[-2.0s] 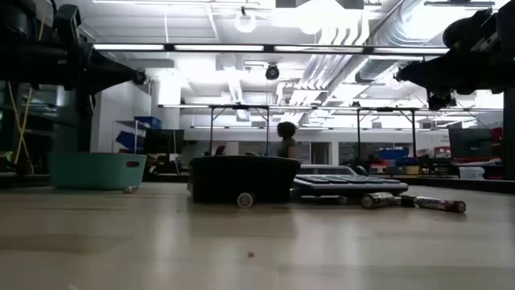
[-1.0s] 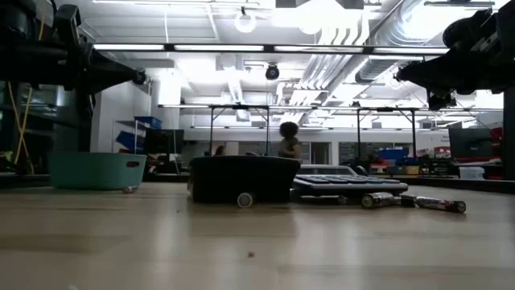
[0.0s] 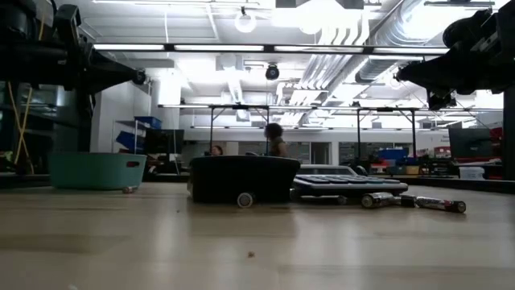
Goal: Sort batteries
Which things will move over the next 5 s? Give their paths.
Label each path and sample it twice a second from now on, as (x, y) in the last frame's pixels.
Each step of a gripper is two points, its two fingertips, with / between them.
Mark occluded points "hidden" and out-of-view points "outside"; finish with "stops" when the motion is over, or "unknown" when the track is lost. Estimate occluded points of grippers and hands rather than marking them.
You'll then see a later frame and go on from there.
robot's right gripper: (401, 75)/(401, 75) (401, 75)/(401, 75) (401, 75)/(401, 75) (398, 64)/(398, 64) (380, 85)/(380, 85) (367, 163)/(371, 164) (369, 185)/(376, 182) (387, 197)/(388, 197) (442, 110)/(443, 111) outside outside

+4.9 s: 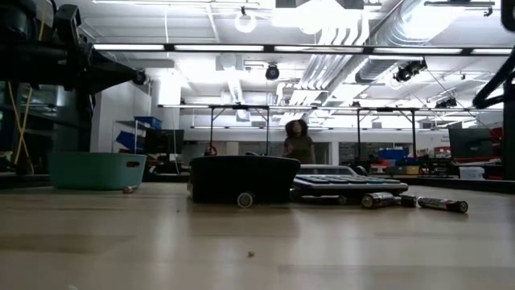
yellow plastic basket: hidden (513, 175) (486, 175) (458, 175) (446, 175) stops
robot's right gripper: outside outside (438, 186)/(440, 186) (407, 182)/(409, 182) (423, 159)/(435, 160) (325, 117)/(336, 121) (336, 174)/(349, 174) (340, 195)/(354, 194) (353, 164)/(355, 163) (415, 117)/(418, 117) (424, 134)/(431, 132)

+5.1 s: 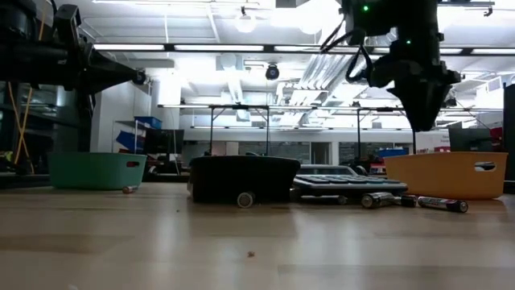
robot's right gripper: (416, 133)/(425, 132) (337, 154)/(344, 158) (331, 196)/(331, 194) (346, 145)/(346, 145) (430, 146)/(434, 147) (326, 139)/(338, 145) (299, 183)/(311, 183) (318, 177)/(320, 177) (398, 126)/(401, 127) (380, 118)/(390, 124) (307, 148)/(312, 150)

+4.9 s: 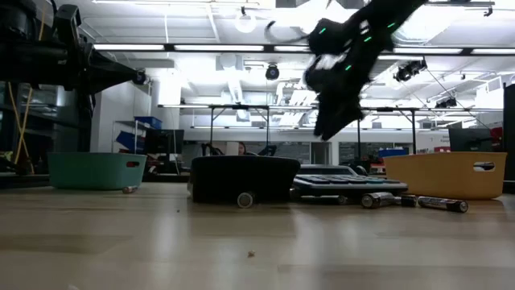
black, silver and red battery: (443, 205) (443, 205) (443, 205) (443, 205) (443, 205) (443, 205) (443, 205) (341, 145) (219, 90) (144, 105) hidden
robot's right gripper: (316, 137)/(322, 141) (312, 185)/(312, 184) (327, 170)/(327, 170) (401, 110)/(401, 111) (437, 136)/(441, 137) (417, 114)/(420, 128) (442, 196)/(454, 201) (410, 164)/(411, 165) (215, 91)/(215, 91) (138, 106)/(138, 106) (122, 99)/(130, 110)

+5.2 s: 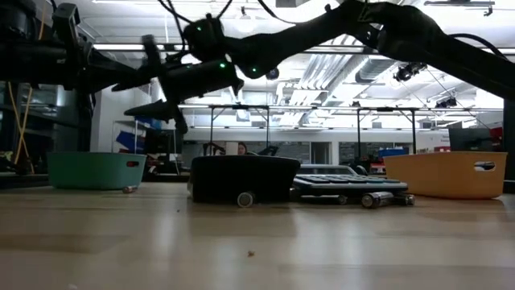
green plastic basket: (97, 171) (97, 171) (97, 171) (123, 172) (188, 172) stops
black plastic basket: (244, 180) (244, 180) (244, 180) (244, 180) (244, 180) (244, 180) (244, 180) (170, 179) (67, 183) (0, 187) hidden
silver and black battery: (246, 199) (246, 199) (246, 199) (246, 199) (246, 199) (246, 199) (246, 199) (274, 202) stops
copper-topped battery: (130, 189) (130, 189) (130, 189) (130, 189) (160, 190) (181, 191) (185, 191) hidden hidden (138, 189) (136, 189)
dark grey calculator: hidden hidden hidden hidden hidden hidden hidden hidden hidden (23, 193) (10, 192)
robot's left gripper: (138, 74)/(138, 74) (138, 69)/(138, 69) (122, 135)/(122, 135) (164, 175)/(164, 175) (255, 143)/(255, 143) (239, 98)/(239, 98) (238, 175)/(238, 175) (173, 180)/(173, 180) outside outside (48, 137)/(48, 137)
robot's right gripper: (119, 87)/(130, 108) (233, 82)/(240, 92) (323, 78)/(335, 92) (329, 72)/(340, 88) (336, 65)/(344, 83) (346, 64)/(353, 82) (344, 65)/(352, 82) (346, 66)/(352, 82) (350, 61)/(355, 80) (315, 48)/(324, 75) (273, 9)/(283, 40)

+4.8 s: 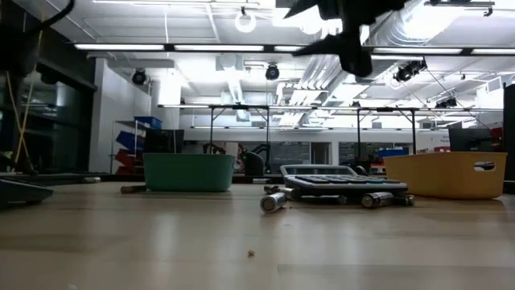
silver and black battery: (273, 202) (273, 202) (273, 202) (278, 203) (303, 205) (328, 207) (344, 209) (344, 209) (399, 141) (420, 95) (392, 92)
copper-topped battery: (134, 189) (138, 189) (141, 189) (155, 191) (211, 198) (267, 204) (301, 209) (300, 209) (289, 209) (287, 209) (293, 209)
robot's left gripper: outside (117, 155)/(125, 149) (131, 191)/(149, 184) (134, 203)/(137, 202) (138, 164)/(138, 164) (166, 141)/(167, 141) (172, 124)/(172, 124) (165, 123)/(165, 123) (196, 82)/(196, 82) (207, 79)/(207, 79) (197, 82)/(197, 82)
robot's right gripper: (282, 24)/(293, 56) (267, 7)/(277, 35) (276, 23)/(286, 50) (282, 35)/(292, 60) (282, 34)/(292, 59) (304, 51)/(316, 76) (397, 112)/(396, 138) (358, 249)/(356, 231) (405, 124)/(405, 124) (428, 95)/(429, 95) (398, 99)/(400, 100)

